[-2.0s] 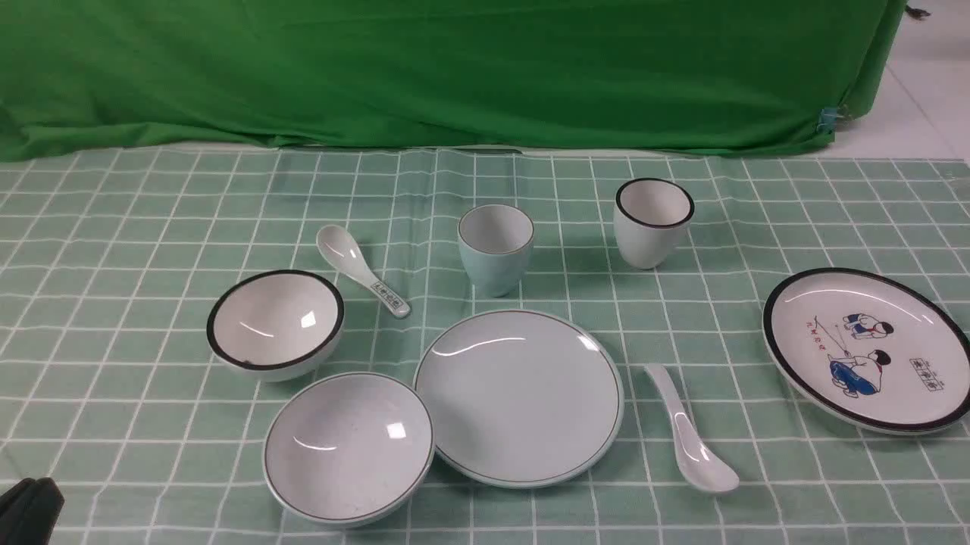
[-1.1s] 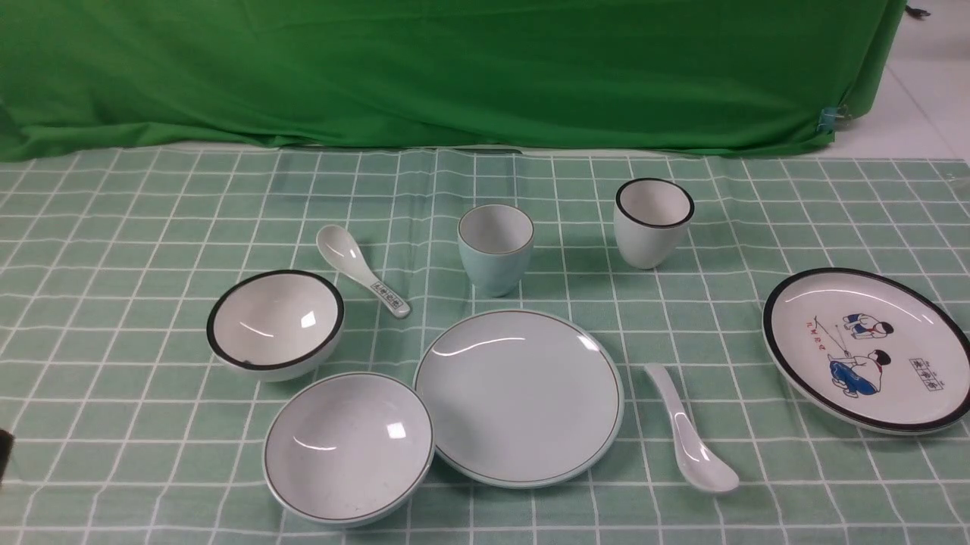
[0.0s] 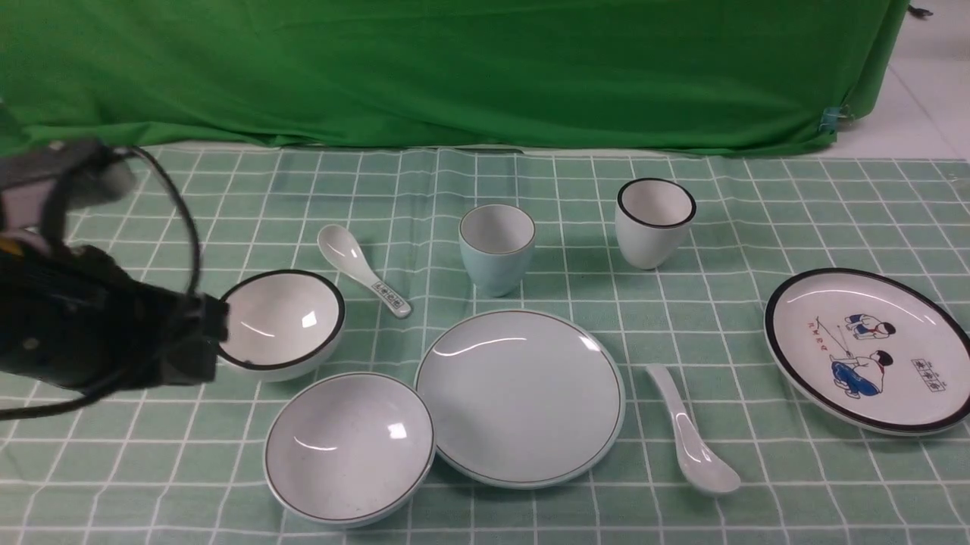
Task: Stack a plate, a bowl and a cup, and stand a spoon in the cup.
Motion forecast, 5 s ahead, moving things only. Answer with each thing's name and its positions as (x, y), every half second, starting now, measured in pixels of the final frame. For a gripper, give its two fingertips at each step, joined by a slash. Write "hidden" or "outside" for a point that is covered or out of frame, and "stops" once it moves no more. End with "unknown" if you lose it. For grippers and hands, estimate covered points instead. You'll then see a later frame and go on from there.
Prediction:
pale blue bowl: (349, 450) (349, 450) (346, 450) (424, 360) (471, 336) (498, 357) (525, 377) (532, 383) stops
pale blue cup: (496, 248) (496, 248) (496, 248) (496, 248) (496, 248) (496, 248) (496, 248) (494, 249) (506, 207) (519, 294) (519, 361)
robot's left gripper: (201, 359)/(201, 359) (261, 402)/(289, 405) (269, 451)/(307, 454) (324, 363)/(328, 363) (476, 363)/(480, 364) (459, 370)/(479, 372) (438, 201)/(496, 198) (444, 248)/(490, 244) (463, 192)/(466, 192) (494, 330)/(497, 330) (486, 353)/(490, 354)
robot's right gripper: outside (866, 513)/(868, 511) (806, 495)/(809, 493) (812, 486)/(815, 484) outside outside outside outside outside outside outside

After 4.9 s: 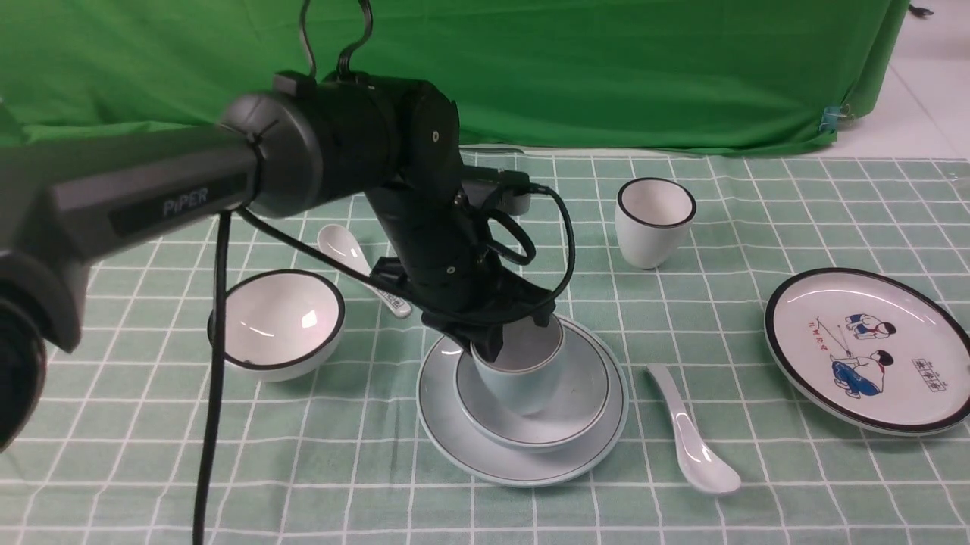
plain white ceramic spoon: (693, 436) (693, 436) (693, 436) (705, 431) (717, 426) (600, 267) (529, 283) (526, 318) stops
robot's left gripper: (488, 349)/(491, 350) (488, 344)/(496, 346) (471, 326)/(505, 335) (427, 239)/(451, 246) (347, 139)/(349, 139) (327, 138)/(328, 139) (318, 133)/(319, 134) (316, 133)/(317, 133) (223, 52)/(225, 52) (88, 349)/(89, 349) (61, 388)/(62, 389)
robot's right gripper: outside (876, 381)/(883, 378) (791, 368)/(830, 357) (682, 376)/(724, 362) (660, 400)/(676, 394) (577, 160)/(597, 154) (505, 230)/(524, 223) (499, 274)/(529, 260) (919, 193)/(923, 191) outside outside

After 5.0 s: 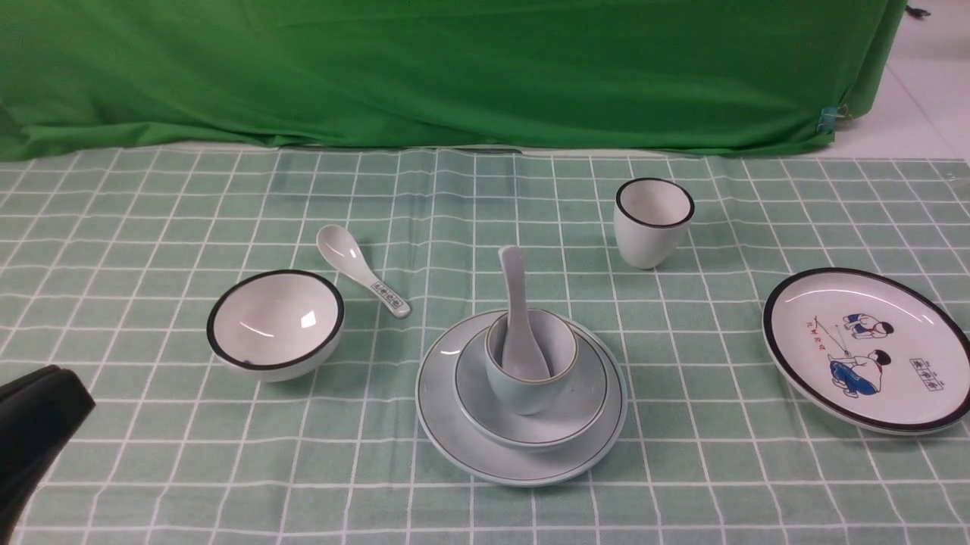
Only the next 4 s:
robot's left gripper: (61, 388)/(62, 389) (43, 391)/(45, 392) outside (19, 496)/(21, 496) stops

